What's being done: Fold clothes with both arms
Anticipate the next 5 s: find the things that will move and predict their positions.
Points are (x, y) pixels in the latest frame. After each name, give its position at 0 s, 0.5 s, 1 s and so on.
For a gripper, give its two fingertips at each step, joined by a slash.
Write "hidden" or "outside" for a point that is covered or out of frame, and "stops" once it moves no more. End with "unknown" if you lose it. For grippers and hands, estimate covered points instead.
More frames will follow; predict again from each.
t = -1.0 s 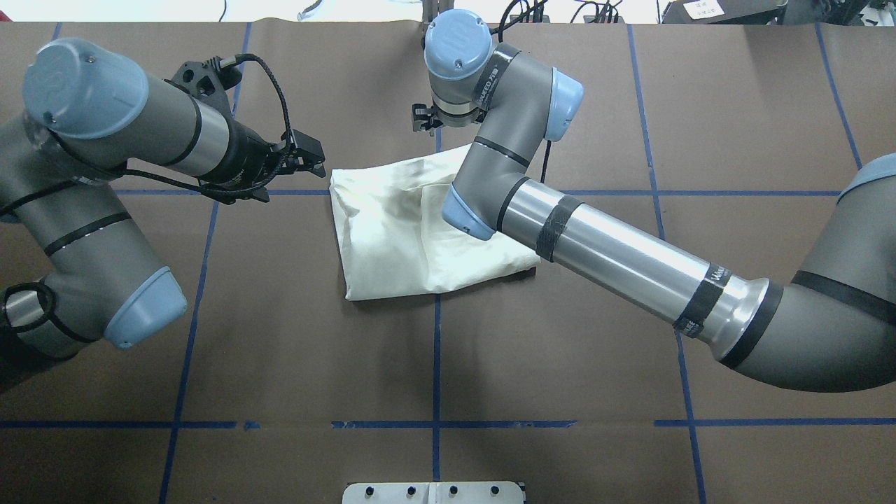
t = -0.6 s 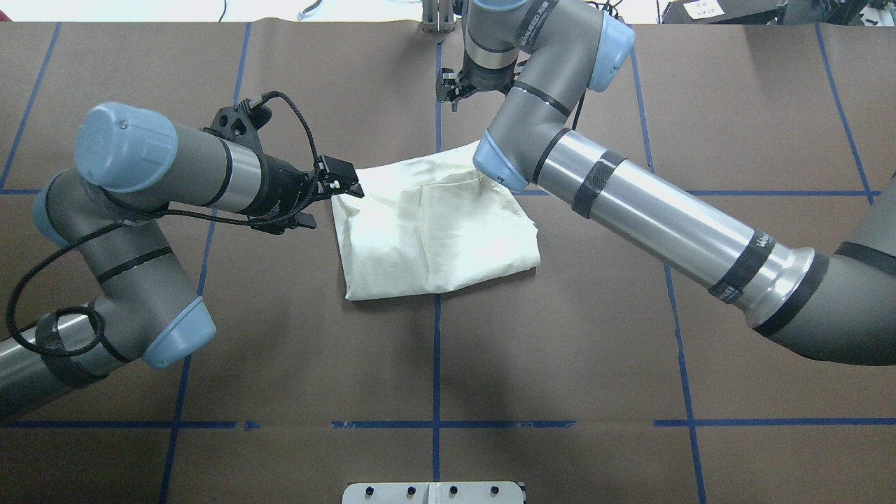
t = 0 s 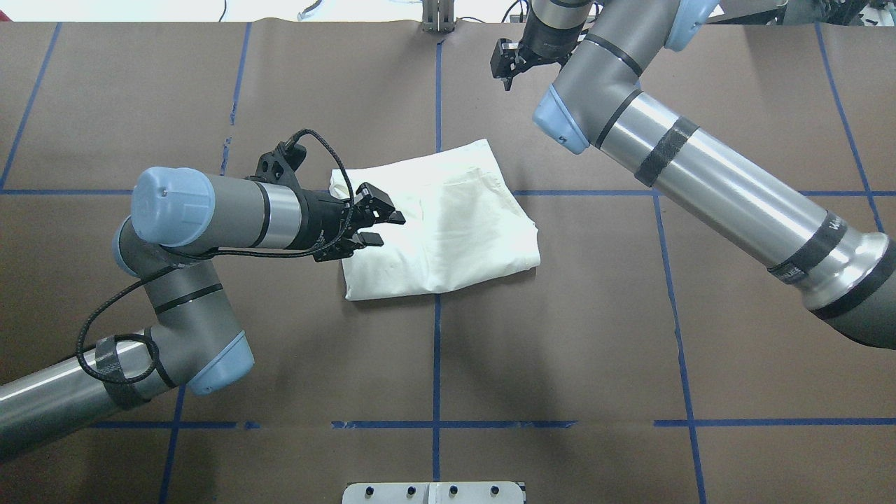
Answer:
robot's left gripper: (379, 239)/(401, 217) (386, 238)/(386, 238) (379, 249)/(379, 249) (370, 260)/(370, 260) (361, 264)/(362, 263) (362, 262)/(362, 262) (349, 264)/(350, 264) (344, 267)/(344, 267) (338, 252)/(340, 250) (270, 194)/(305, 180) (133, 136)/(187, 133)
robot's right gripper: (508, 87)/(558, 81) (512, 87)/(562, 80) (514, 90)/(565, 83) (514, 90)/(564, 84) (513, 91)/(563, 84) (512, 92)/(562, 86) (510, 96)/(560, 89) (509, 100)/(559, 93) (513, 103)/(563, 96) (547, 102)/(597, 96) (657, 86)/(707, 79)

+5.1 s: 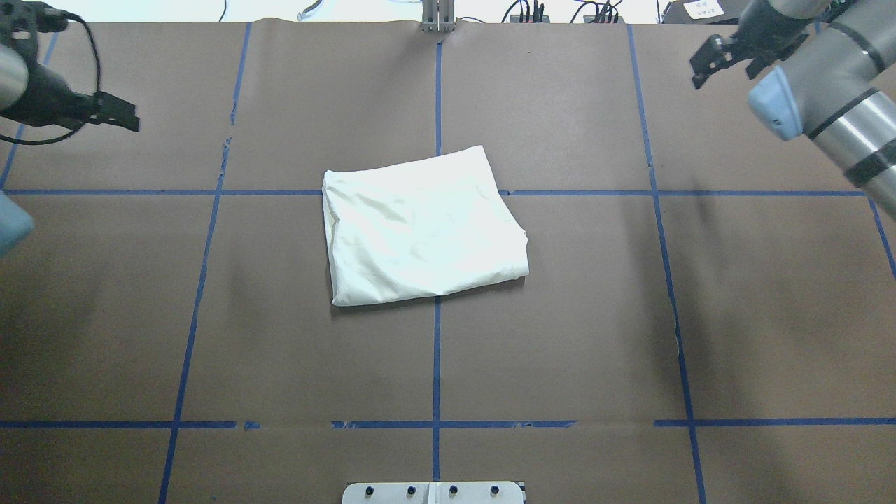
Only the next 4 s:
robot's left gripper: (92, 127)/(148, 128) outside outside outside outside outside outside outside outside
robot's right gripper: (692, 86)/(742, 76) (850, 120)/outside outside outside outside outside stops

